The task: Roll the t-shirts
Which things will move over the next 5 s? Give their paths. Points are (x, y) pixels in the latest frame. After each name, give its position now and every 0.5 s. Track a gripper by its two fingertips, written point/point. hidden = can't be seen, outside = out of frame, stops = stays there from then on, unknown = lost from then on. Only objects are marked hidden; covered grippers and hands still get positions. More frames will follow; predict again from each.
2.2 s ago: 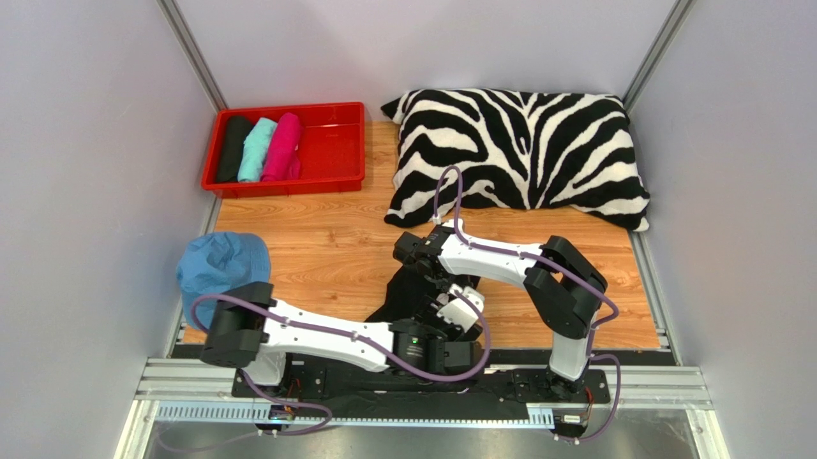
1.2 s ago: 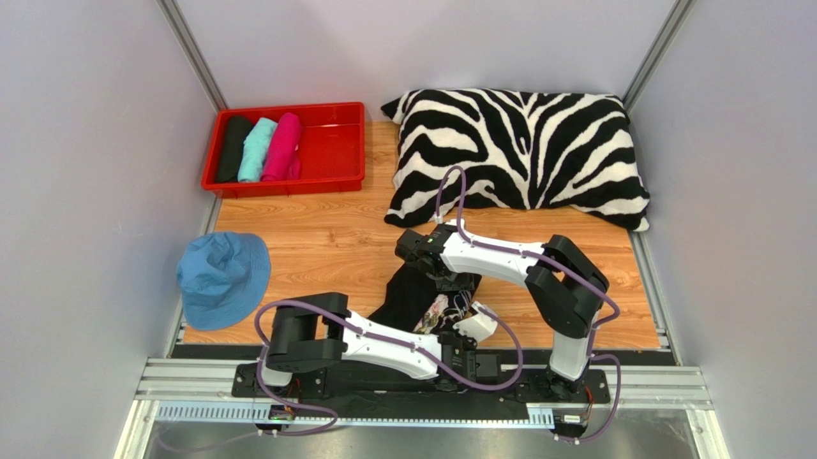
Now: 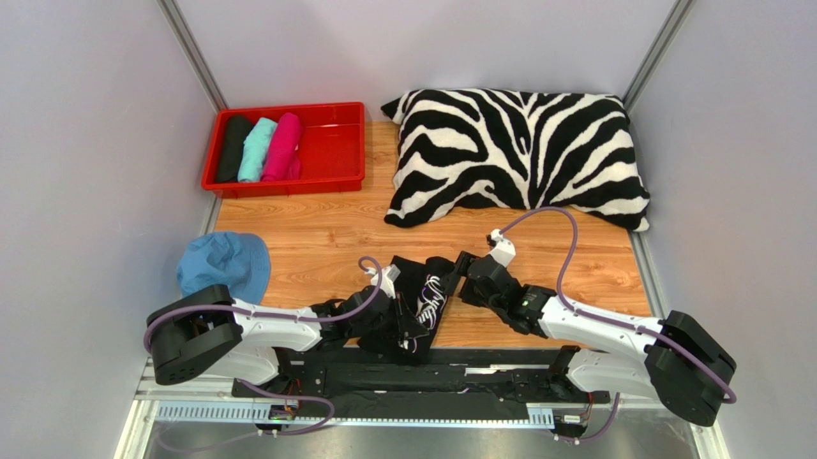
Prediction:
black t-shirt with white lettering: (411, 307) (409, 309) (409, 310) (410, 312) (418, 311) (430, 308) (433, 307) (439, 306) stops
robot's left gripper: (425, 332)/(425, 332) (424, 334)/(425, 333) (428, 336)/(429, 336) (430, 338)/(431, 337) (420, 317)/(426, 316) (412, 297)/(412, 297) (403, 301)/(424, 309) (424, 307)/(450, 322) (432, 318)/(457, 335) (445, 330)/(445, 330) (434, 332)/(434, 332)
robot's right gripper: (441, 281)/(465, 288) (429, 279)/(449, 285) (424, 284)/(445, 291) (424, 291)/(441, 295) (440, 287)/(447, 288) (463, 282)/(470, 284) (465, 280)/(472, 281) (466, 281)/(472, 282) (465, 281)/(472, 282) (462, 281)/(475, 282) (448, 268)/(478, 276)

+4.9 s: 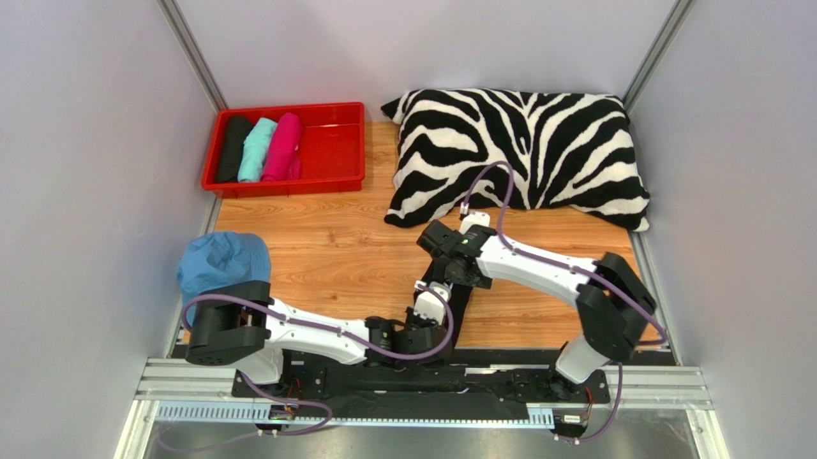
black t-shirt with white lettering: (442, 306) (439, 305) (435, 305) (431, 304) (430, 303) (432, 303) (434, 303) (435, 303) (436, 303) (433, 294) (421, 265)
robot's left gripper: (435, 332)/(435, 332) (432, 332)/(432, 332) (428, 330)/(428, 330) (406, 318)/(426, 322) (401, 295)/(423, 296) (410, 296)/(431, 298) (413, 295)/(437, 296) (410, 293)/(438, 294) (433, 298)/(433, 298) (428, 290)/(428, 290) (424, 271)/(424, 271)
robot's right gripper: (449, 274)/(479, 280) (459, 277)/(482, 284) (444, 282)/(466, 287) (434, 278)/(458, 283) (433, 279)/(458, 284) (436, 279)/(460, 284) (437, 279)/(461, 284) (438, 279)/(462, 284) (440, 279)/(465, 284) (460, 247)/(490, 256) (488, 251)/(519, 262)

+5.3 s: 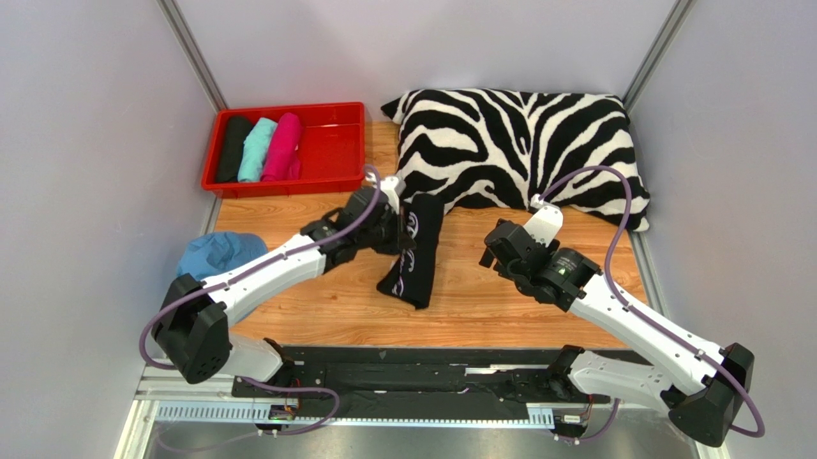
black t-shirt with white lettering: (415, 250) (366, 120) (340, 131) (315, 134) (315, 139) stops
robot's left gripper: (412, 244)/(412, 244) (362, 117)/(362, 117) (334, 127)/(334, 127) (309, 133)/(309, 133) (310, 146)/(310, 146) (305, 149)/(310, 147) (298, 143)/(310, 138) (304, 125)/(305, 125) (313, 147)/(313, 147) (299, 149)/(299, 149) (296, 148)/(301, 146)
robot's right gripper: (490, 253)/(521, 264) (490, 258)/(521, 268) (472, 253)/(504, 258) (457, 254)/(487, 258) (447, 255)/(476, 259) stops

